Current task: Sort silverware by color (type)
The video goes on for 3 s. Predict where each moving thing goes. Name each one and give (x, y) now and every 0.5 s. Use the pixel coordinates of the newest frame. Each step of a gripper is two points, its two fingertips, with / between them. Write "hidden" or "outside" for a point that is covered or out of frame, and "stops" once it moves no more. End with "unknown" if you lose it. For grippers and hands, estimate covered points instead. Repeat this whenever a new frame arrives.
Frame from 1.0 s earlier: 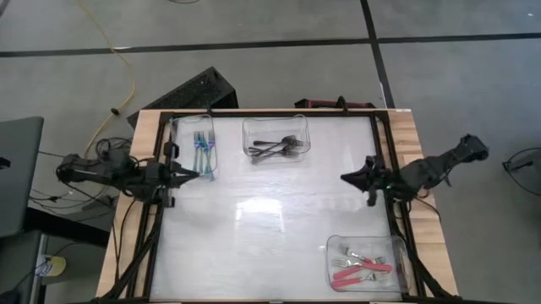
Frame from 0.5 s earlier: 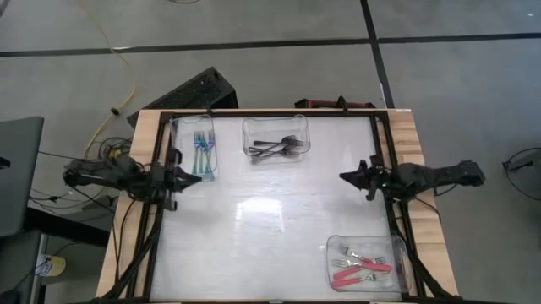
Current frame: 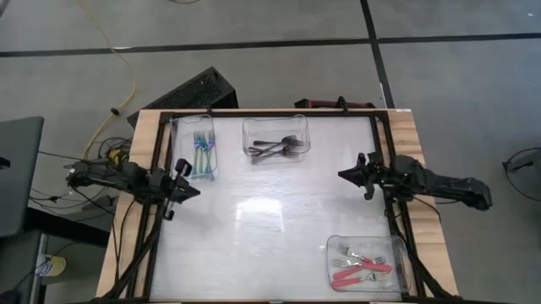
robot's left gripper: (201, 193)/(201, 193) (205, 199)/(205, 199) (210, 202)/(210, 202) stops

